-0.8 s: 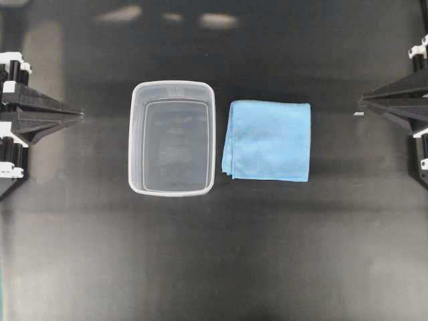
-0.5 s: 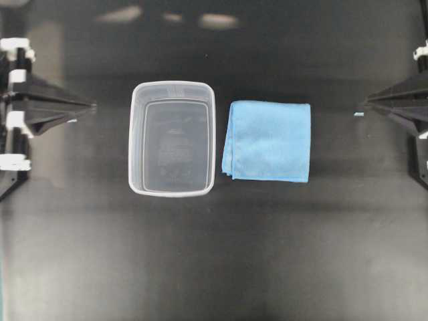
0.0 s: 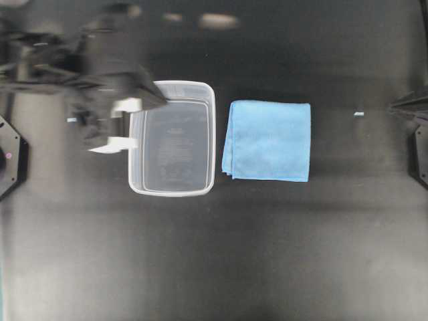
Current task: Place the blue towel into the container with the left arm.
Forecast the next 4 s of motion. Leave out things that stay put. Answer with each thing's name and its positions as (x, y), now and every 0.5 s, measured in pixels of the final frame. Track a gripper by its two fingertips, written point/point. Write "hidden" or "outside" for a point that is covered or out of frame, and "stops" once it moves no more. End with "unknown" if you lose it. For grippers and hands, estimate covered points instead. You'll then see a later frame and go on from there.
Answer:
blue towel: (268, 140) (268, 140) (268, 140) (268, 140) (269, 140) (272, 137) (226, 129) (186, 126) (178, 126)
robot's left gripper: (170, 95)/(171, 100) (240, 106)/(240, 111) (272, 99)/(269, 134) (269, 111)/(267, 153) (267, 125)/(266, 157) (274, 133)/(273, 139) (229, 103)/(229, 111) (174, 108)/(174, 115) (166, 108)/(166, 115)
robot's right gripper: (397, 113)/(395, 103) (408, 135)/(398, 80) (422, 135)/(411, 78) outside/(420, 74) outside/(420, 74) outside/(422, 73) outside/(423, 73) outside/(423, 73) outside/(426, 70)

